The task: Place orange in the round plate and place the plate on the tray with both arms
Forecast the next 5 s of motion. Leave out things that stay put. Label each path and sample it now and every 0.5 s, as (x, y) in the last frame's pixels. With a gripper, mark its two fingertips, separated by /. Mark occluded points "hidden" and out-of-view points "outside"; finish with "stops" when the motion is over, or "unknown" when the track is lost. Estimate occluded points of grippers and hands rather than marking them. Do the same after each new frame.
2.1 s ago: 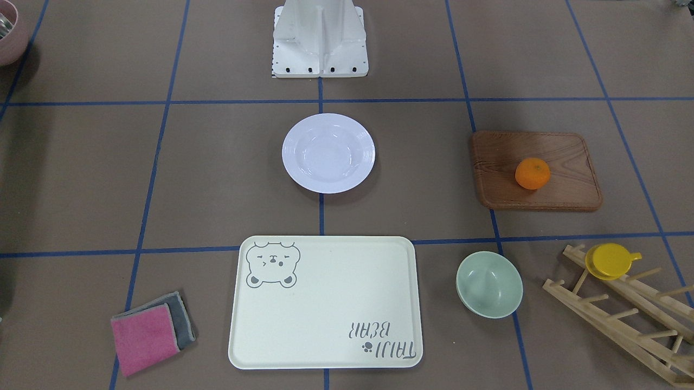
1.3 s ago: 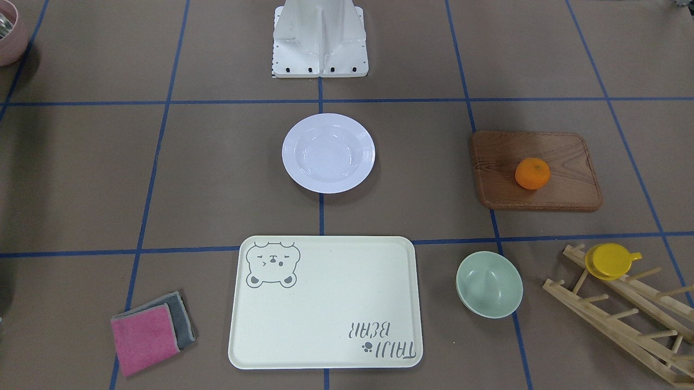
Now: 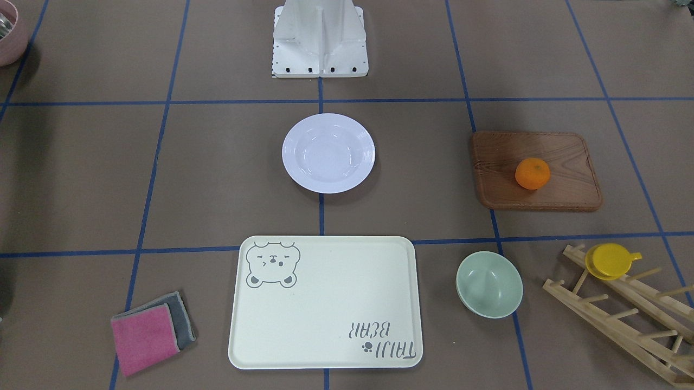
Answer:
orange: (532, 173) (532, 173) (532, 173) (532, 173) (532, 173) (532, 173) (532, 173) (526, 173) (513, 172) (499, 171) (475, 169)
robot's left gripper: outside outside (645, 185)/(601, 169) (580, 179)/(541, 163) (565, 176)/(528, 160) (556, 176)/(521, 159) (549, 176)/(515, 158) (543, 181)/(510, 164) (543, 184)/(509, 167) (539, 183)/(508, 169) (487, 176)/(460, 165)

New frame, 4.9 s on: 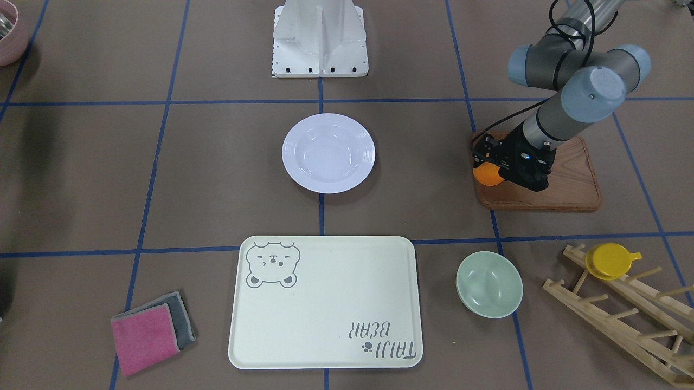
orange: (489, 170) (428, 164) (368, 158) (322, 153) (330, 154) stops
robot's left gripper: (503, 179)/(476, 167) (403, 156)/(374, 151) (331, 151)/(301, 150) (344, 160)/(315, 160) (343, 156)/(314, 154) (342, 155)/(313, 152) (356, 148)/(318, 143) (455, 155)/(415, 143) (582, 187)/(538, 168) (648, 204)/(600, 185) (666, 209)/(617, 189)
robot's right gripper: outside outside outside outside outside outside (2, 172)/outside (102, 174)/(66, 194) (200, 162)/(172, 177) (253, 133)/(239, 146) (270, 121)/(262, 131)

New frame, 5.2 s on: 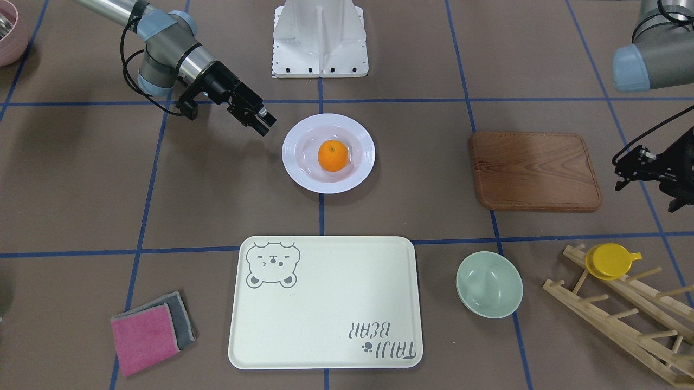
orange: (333, 155) (333, 155) (334, 155) (335, 156) (339, 161) (343, 179) (346, 208) (349, 237) (343, 264) (337, 291) (334, 304)
white round plate: (329, 153) (329, 153) (329, 153) (330, 153) (331, 153) (334, 168) (338, 196) (341, 225) (337, 251) (332, 277) (330, 290)
robot's left gripper: (667, 209)/(618, 189) (667, 208)/(618, 189) (667, 208)/(618, 188) (662, 205)/(614, 185) (659, 204)/(612, 183) (659, 204)/(612, 183) (660, 203)/(613, 182) (659, 193)/(612, 172) stops
robot's right gripper: (271, 124)/(263, 134) (279, 134)/(269, 142) (292, 137)/(282, 145) (298, 141)/(292, 145) (298, 143)/(297, 144) (299, 143)/(299, 144) (301, 168)/(301, 168) (310, 219)/(309, 219) (310, 252)/(310, 252) (302, 260)/(302, 260) (304, 258)/(301, 255)

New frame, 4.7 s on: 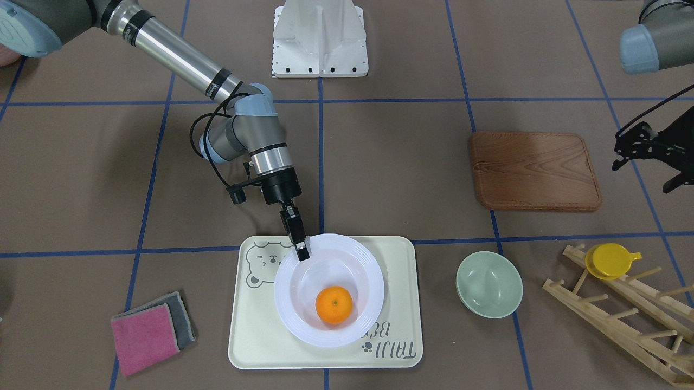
robot's left gripper: (661, 190)/(615, 169) (664, 190)/(617, 169) (668, 188)/(620, 167) (673, 185)/(624, 164) (677, 181)/(629, 161) (684, 178)/(635, 158) outside/(668, 147) outside/(683, 138) outside/(683, 135) outside/(683, 136) outside
robot's right gripper: (301, 262)/(300, 261) (303, 234)/(298, 232) (289, 198)/(278, 202) (260, 188)/(234, 200) (167, 210)/(130, 227) (2, 197)/outside outside outside outside outside outside

